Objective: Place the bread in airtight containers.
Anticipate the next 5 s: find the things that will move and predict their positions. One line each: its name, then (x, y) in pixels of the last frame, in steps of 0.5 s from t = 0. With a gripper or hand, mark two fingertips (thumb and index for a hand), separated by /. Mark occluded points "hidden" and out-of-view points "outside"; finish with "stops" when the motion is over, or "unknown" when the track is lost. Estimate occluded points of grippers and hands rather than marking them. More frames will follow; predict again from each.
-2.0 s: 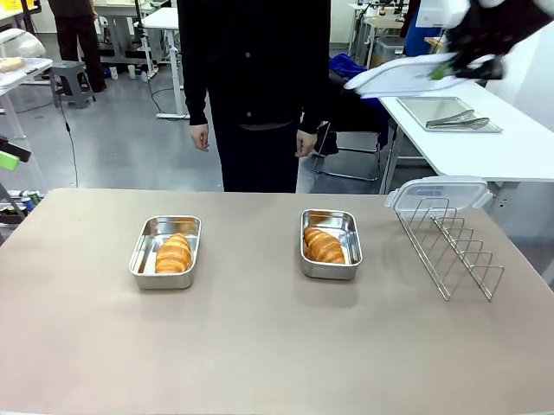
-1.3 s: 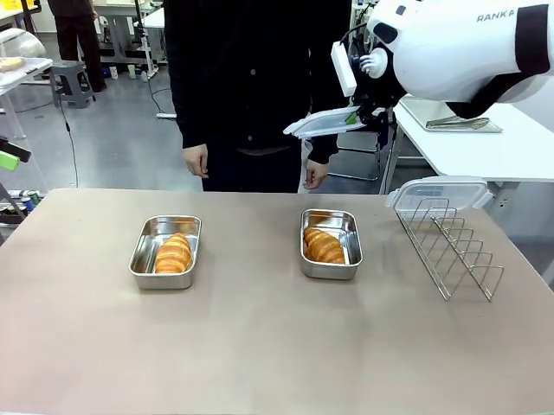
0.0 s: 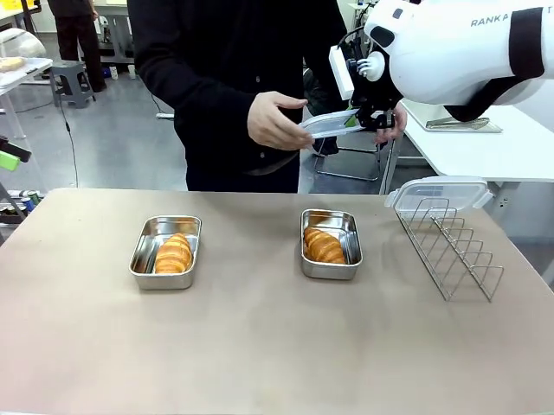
clear plastic lid: (332, 124) (332, 124) (301, 134) (271, 144) (234, 169) (186, 216) (166, 240) stops
hand on the left: (306, 102)/(313, 139) (310, 127)/(313, 132) (282, 136)/(281, 145) (253, 145)/(250, 158) (216, 166)/(207, 181) (164, 206)/(146, 219) (142, 227)/(121, 241) stops
hand on the right: (382, 130)/(377, 143) (381, 114)/(379, 124) (342, 126)/(341, 138) (302, 137)/(303, 153) (261, 162)/(265, 179) (216, 208)/(227, 223) (198, 230)/(212, 244) (199, 232)/(212, 247) (199, 232)/(212, 248) (197, 231)/(210, 243) (196, 232)/(206, 242)
robot's right gripper: (346, 118)/(348, 124) (346, 118)/(348, 124) (346, 110)/(352, 128) (369, 88)/(372, 118) (440, 84)/(432, 104) (496, 117)/(492, 134) (497, 120)/(494, 139) (497, 120)/(494, 139) (490, 120)/(486, 141) (447, 145)/(455, 175) (445, 155)/(460, 186)

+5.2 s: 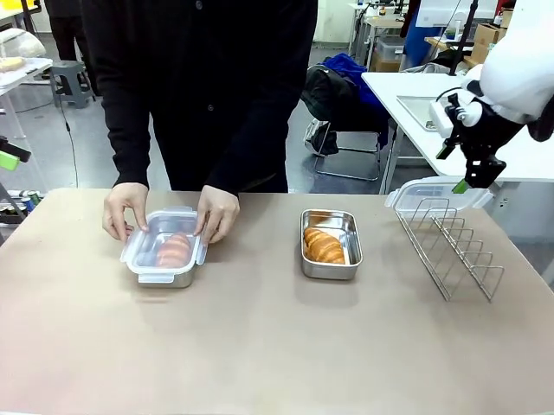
clear plastic lid: (439, 196) (439, 196) (439, 196) (439, 195) (452, 158) (464, 99) (398, 100) (366, 118) (362, 123) stops
wire rack: (450, 249) (450, 249) (450, 249) (451, 247) (449, 240) stops
hand on the left: (145, 230)/(126, 242) (146, 232)/(129, 243) (154, 219)/(137, 234) (162, 212)/(150, 221) (164, 210)/(156, 216) (179, 182)/(174, 188) (174, 186)/(169, 192) (188, 189)/(184, 196) (243, 158)/(248, 167) (290, 142)/(295, 152) (333, 132)/(336, 143)
hand on the right: (196, 233)/(204, 243) (197, 236)/(202, 248) (193, 245)/(200, 258) (165, 254)/(169, 270) (146, 257)/(143, 279) (212, 193)/(213, 203) (277, 158)/(277, 163) (298, 175)/(295, 181) (329, 161)/(325, 169) (357, 132)/(356, 142) (383, 102)/(386, 112)
robot's right gripper: (441, 161)/(456, 192) (435, 170)/(447, 199) (437, 176)/(444, 192) (440, 182)/(442, 188) (454, 153)/(456, 159) (479, 76)/(480, 83) (413, 82)/(416, 91) (376, 112)/(379, 120) stops

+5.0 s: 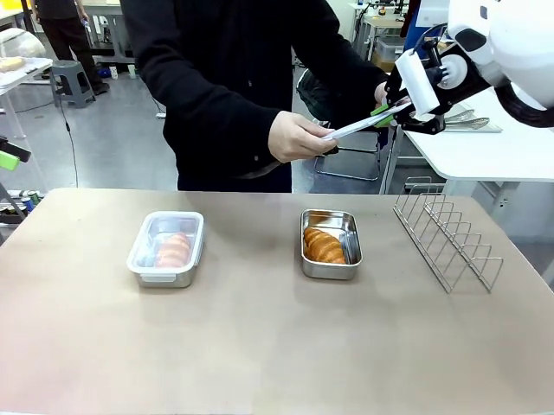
clear plastic lid: (361, 124) (345, 136) (329, 148) (330, 188) (331, 220) (326, 231) (319, 226) stops
steel container: (331, 244) (331, 244) (331, 244) (331, 244) (331, 243) (326, 240) (319, 235) stops
croissant: (324, 246) (324, 246) (324, 246) (324, 246) (324, 246) (319, 242) (313, 237) stops
hand on the left: (333, 132)/(336, 143) (323, 142)/(325, 154) (312, 152)/(314, 165) (304, 183)/(296, 199) (301, 211)/(288, 228) (298, 222)/(287, 236) (292, 220)/(285, 232) (292, 221)/(284, 237) (293, 222)/(281, 239) (293, 223)/(287, 238) (324, 224)/(328, 246)
hand on the right: (383, 102)/(386, 112) (369, 117)/(373, 132) (354, 131)/(359, 152) (354, 177)/(365, 190) (356, 211)/(370, 221) (350, 221)/(364, 232) (340, 217)/(351, 227) (341, 218)/(351, 229) (342, 218)/(353, 232) (340, 220)/(351, 229) (313, 195)/(325, 214)
robot's right gripper: (375, 115)/(378, 123) (376, 107)/(385, 128) (411, 99)/(416, 133) (438, 143)/(432, 167) outside outside outside (552, 109)/outside stops

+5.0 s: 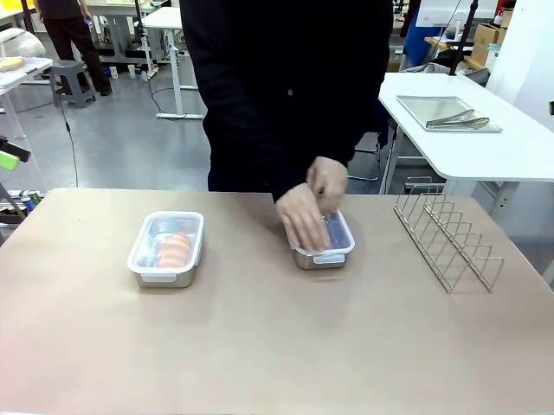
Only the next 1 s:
hand on the left: (324, 224)/(328, 246) (340, 233)/(334, 259) (300, 208)/(299, 221)
hand on the right: (313, 195)/(325, 214) (320, 194)/(328, 197) (302, 185)/(310, 192)

